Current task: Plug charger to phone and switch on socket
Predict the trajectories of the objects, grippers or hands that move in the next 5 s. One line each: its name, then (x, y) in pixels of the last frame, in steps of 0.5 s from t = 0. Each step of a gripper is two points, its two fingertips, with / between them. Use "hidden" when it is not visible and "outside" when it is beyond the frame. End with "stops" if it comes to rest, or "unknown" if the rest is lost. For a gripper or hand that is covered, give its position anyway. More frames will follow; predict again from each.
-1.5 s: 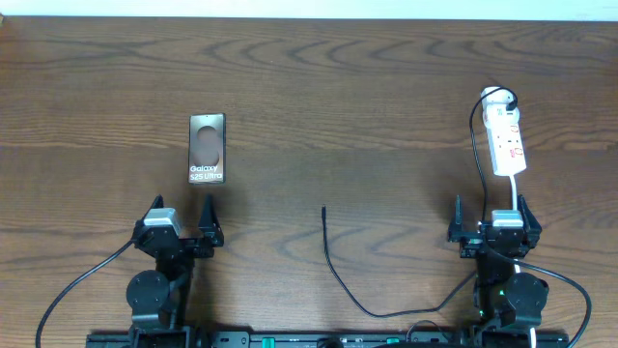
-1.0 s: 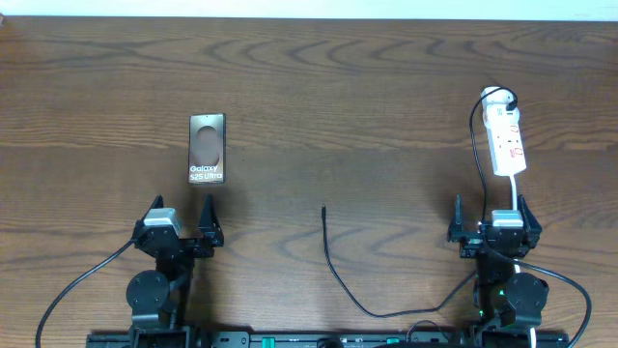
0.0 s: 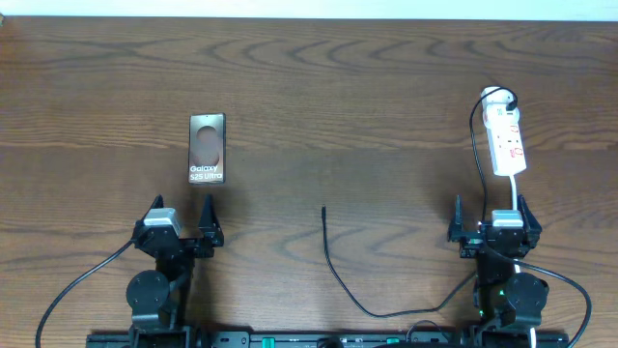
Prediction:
robot's left gripper: (164, 198)/(210, 198) (164, 198)/(210, 198) (164, 198)/(210, 198) (164, 198)/(210, 198) (164, 198)/(210, 198) (164, 198)/(210, 198) (164, 198)/(210, 198) (164, 198)/(210, 198) (168, 198)/(214, 199) (169, 175)/(215, 175) (172, 120)/(217, 119)

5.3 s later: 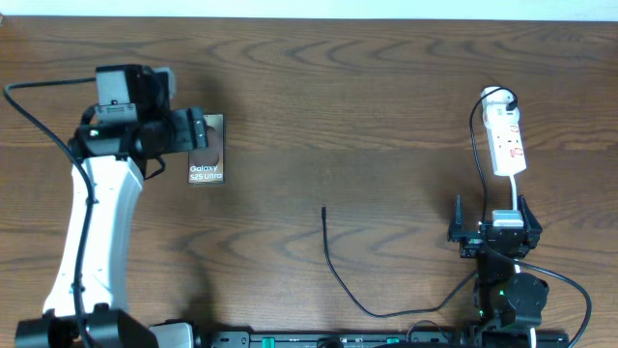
robot's left gripper: (162, 127)/(206, 124) (150, 130)/(194, 126) (142, 124)/(187, 119) (158, 111)/(207, 109) (186, 137)/(229, 137) (183, 136)/(227, 136) (184, 133)/(227, 133) (185, 141)/(228, 141) (185, 139)/(227, 139) (183, 140)/(225, 140) (184, 145)/(226, 145)

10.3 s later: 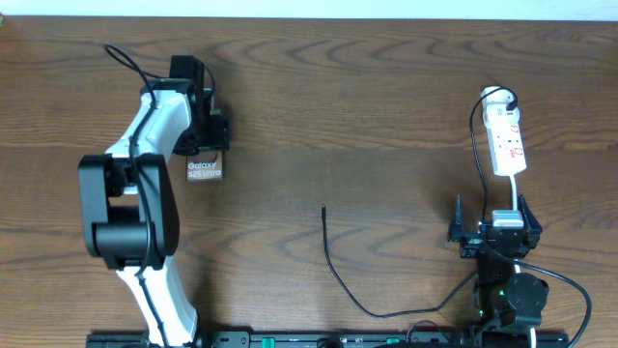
Galaxy phone: (205, 145) (235, 131) (269, 125) (281, 119) (279, 117) (278, 118) (275, 127) (272, 137) (271, 147) (283, 151) (296, 156)
robot's left gripper: (191, 147)/(221, 146) (223, 136)/(250, 126) (270, 138)/(279, 106) (281, 133)/(284, 97) (279, 130)/(282, 94) (277, 129)/(281, 94) (267, 136)/(274, 103) (256, 149)/(268, 119) (262, 157)/(277, 129) (284, 166)/(296, 136) (291, 169)/(303, 139)
robot's right gripper: (460, 198)/(516, 197) (460, 198)/(516, 197) (460, 198)/(516, 197) (460, 198)/(516, 197) (460, 198)/(516, 197) (449, 195)/(499, 195) (443, 149)/(482, 144) (379, 119)/(385, 135) (298, 153)/(313, 162) (288, 147)/(308, 160) (296, 152)/(309, 160)

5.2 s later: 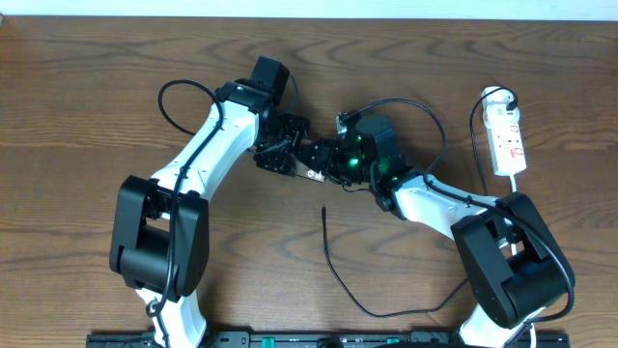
Galaxy phone: (301, 159) (301, 159) (304, 149) (315, 124) (321, 102) (306, 93) (302, 91) (297, 91) stops
robot's left gripper: (294, 170)/(306, 140) (294, 170)/(306, 141) (294, 171)/(307, 141) (300, 168)/(317, 131) (284, 113)/(296, 75) (281, 86)/(293, 51) (288, 75)/(303, 44) (289, 72)/(302, 47) (291, 68)/(299, 53) (293, 62)/(293, 60) (293, 62)/(294, 61)
robot's right gripper: (296, 154)/(306, 160) (300, 156)/(303, 159) (301, 158)/(301, 158) (316, 150)/(316, 150) (332, 99)/(332, 99) (305, 101)/(305, 101) (307, 93)/(307, 94) (300, 96)/(300, 96) stops

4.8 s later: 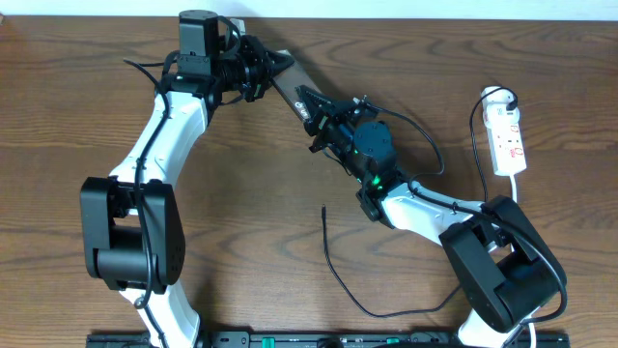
Galaxy phone: (295, 87) (295, 88) (259, 83) (204, 80) (201, 88) stops
robot's left gripper: (293, 62)/(293, 60) (296, 62)/(296, 61) (252, 57)/(253, 56) (194, 53)/(194, 52) (204, 57)/(203, 56) stops
robot's right gripper: (299, 92)/(299, 93) (303, 75)/(287, 112) (301, 76)/(288, 114) (311, 90)/(314, 109) (302, 94)/(314, 112) (306, 123)/(340, 140) (303, 190)/(350, 194) (307, 203)/(353, 207) (308, 224)/(352, 226) (321, 221)/(334, 222) (327, 221)/(327, 221)

